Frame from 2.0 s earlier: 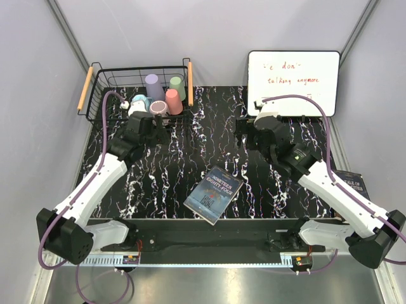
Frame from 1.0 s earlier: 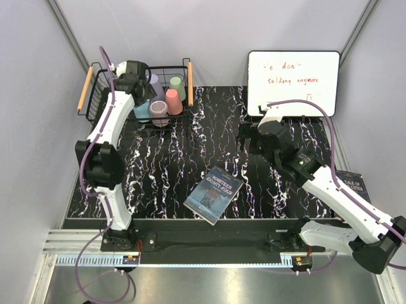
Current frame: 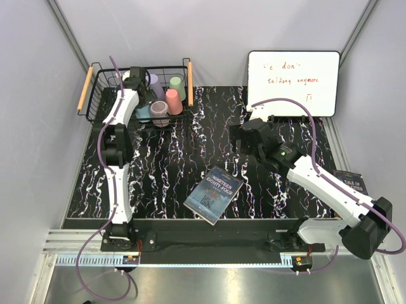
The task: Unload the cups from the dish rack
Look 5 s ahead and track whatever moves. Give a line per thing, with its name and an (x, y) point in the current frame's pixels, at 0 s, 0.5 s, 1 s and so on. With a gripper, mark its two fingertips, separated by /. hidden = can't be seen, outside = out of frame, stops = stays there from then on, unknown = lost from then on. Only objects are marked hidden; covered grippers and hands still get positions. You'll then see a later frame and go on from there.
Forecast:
light blue mug: (143, 111) (143, 111) (142, 103) (152, 91) (172, 105) (188, 122) (200, 134) (203, 139) (214, 143) (253, 127) (295, 125)
robot's left gripper: (135, 112)/(151, 102) (136, 111)/(149, 104) (133, 102)/(148, 94) (136, 87)/(151, 77) (163, 112)/(172, 103) (188, 125)/(190, 122) (196, 135)/(197, 134) (200, 141)/(201, 140) (202, 139)/(206, 138) (189, 135)/(202, 127) (172, 159)/(188, 149)
robot's right gripper: (232, 142)/(254, 140) (231, 143)/(253, 141) (230, 141)/(252, 139) (233, 135)/(255, 134) (223, 134)/(240, 133) (212, 141)/(218, 137) (206, 144)/(212, 139) (204, 139)/(205, 138) (214, 145)/(214, 145) (252, 130)/(252, 130) (294, 119)/(294, 119)

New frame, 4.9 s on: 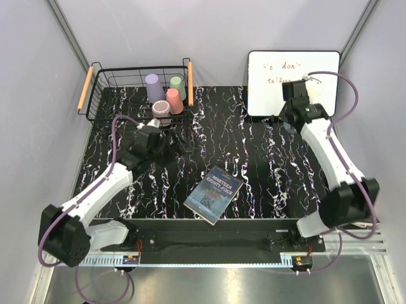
light blue mug: (291, 123) (312, 132) (317, 135) (319, 135) (320, 133) hidden (320, 132) stops
robot's left gripper: (176, 160)/(192, 149) (167, 159)/(184, 149) (167, 163)/(185, 153) (167, 165)/(185, 155) (167, 163)/(185, 154) (158, 153)/(178, 145) (148, 104)/(170, 98) (152, 103)/(171, 99) (153, 107)/(172, 103) (152, 109)/(171, 104) (149, 106)/(169, 100)
robot's right gripper: (289, 116)/(289, 116) (312, 124)/(312, 124) (311, 131)/(311, 131) (314, 129)/(315, 129) (311, 127)/(318, 132) (289, 91)/(302, 100) (234, 130)/(249, 132) (226, 138)/(241, 138) (224, 139)/(239, 138) (224, 143)/(239, 142) (224, 144)/(239, 143)

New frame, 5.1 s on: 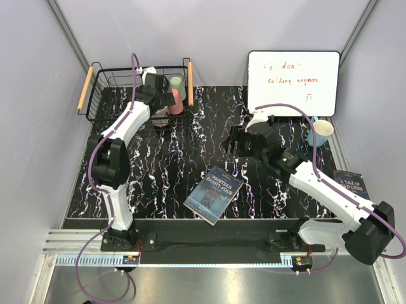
mauve patterned mug: (161, 113) (160, 113) (160, 107) (160, 104) (161, 93) (165, 83) (179, 79) (190, 101) (198, 112) (210, 121) (213, 123)
robot's left gripper: (149, 107)/(168, 102) (149, 117)/(168, 112) (158, 114)/(159, 114) (156, 111)/(157, 110) (157, 103)/(158, 102) (158, 93)/(159, 92) (173, 94)/(174, 94) (185, 117)/(185, 116) (190, 129)/(190, 129) (202, 137)/(202, 137) (205, 140)/(205, 139)
robot's right gripper: (224, 143)/(239, 143) (224, 143)/(240, 142) (224, 143)/(239, 142) (226, 142)/(241, 141) (227, 143)/(242, 143) (227, 142)/(242, 141) (222, 126)/(235, 124) (221, 115)/(228, 111) (217, 114)/(221, 112) (210, 118)/(214, 117) (207, 122)/(207, 122)

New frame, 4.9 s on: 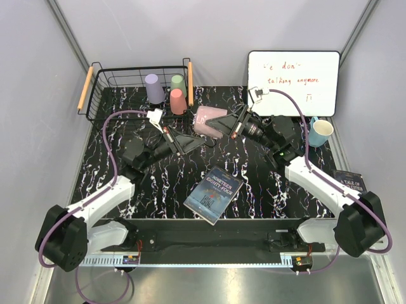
mauve patterned mug: (211, 122) (230, 127) (268, 119) (285, 127) (297, 130) stops
robot's left gripper: (205, 139)/(205, 139) (203, 134)/(208, 133) (191, 145)/(203, 137) (185, 161)/(200, 151) (185, 168)/(200, 159) (186, 170)/(201, 160) (188, 174)/(204, 165) (189, 175)/(205, 166) (179, 158)/(197, 150) (162, 92)/(184, 86) (161, 86)/(181, 81)
robot's right gripper: (207, 121)/(207, 121) (223, 127)/(223, 127) (265, 120)/(266, 120) (277, 120)/(278, 121) (290, 126)/(291, 127) (290, 131)/(290, 131) (289, 131)/(290, 132) (285, 128)/(290, 131) (263, 98)/(276, 104) (231, 128)/(244, 130) (226, 129)/(239, 130)

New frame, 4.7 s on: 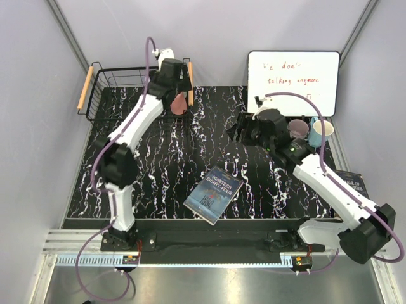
lavender plastic cup: hidden hidden (154, 88) (154, 88) hidden (156, 90) (157, 89) (156, 89) (154, 91) (161, 93) (180, 115)
robot's left gripper: (163, 88)/(184, 83) (160, 87)/(179, 82) (164, 93)/(183, 89) (156, 94)/(175, 88) (151, 87)/(170, 80) (141, 79)/(158, 69) (145, 89)/(161, 80) (148, 84)/(159, 78) (144, 89)/(155, 83) (136, 73)/(148, 66) (165, 114)/(169, 110)
robot's right gripper: (228, 131)/(242, 132) (224, 132)/(237, 132) (222, 134)/(235, 134) (222, 136)/(235, 136) (222, 137)/(235, 137) (222, 139)/(235, 139) (221, 141)/(234, 141) (221, 141)/(234, 142) (222, 140)/(235, 140) (225, 133)/(237, 133) (220, 134)/(226, 132)

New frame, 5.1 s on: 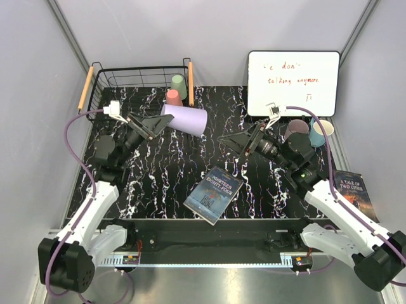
lavender plastic cup: (185, 120) (195, 134) (199, 137) (202, 139) (206, 139) (228, 129) (255, 130) (267, 131) (272, 131) stops
robot's left gripper: (169, 117)/(172, 115) (187, 136)/(187, 135) (183, 132)/(186, 131) (185, 131)/(187, 132) (194, 140)/(195, 140) (186, 132)/(195, 128) (178, 157)/(192, 146) (176, 162)/(191, 150) (178, 166)/(194, 155) (179, 166)/(196, 156) (179, 165)/(197, 156)
robot's right gripper: (219, 137)/(223, 135) (216, 137)/(220, 135) (222, 140)/(225, 136) (216, 142)/(220, 140) (207, 136)/(207, 136) (225, 135)/(226, 135) (254, 126)/(254, 127) (257, 121)/(258, 121) (267, 127)/(268, 127) (266, 129)/(267, 129) (261, 124)/(267, 126)

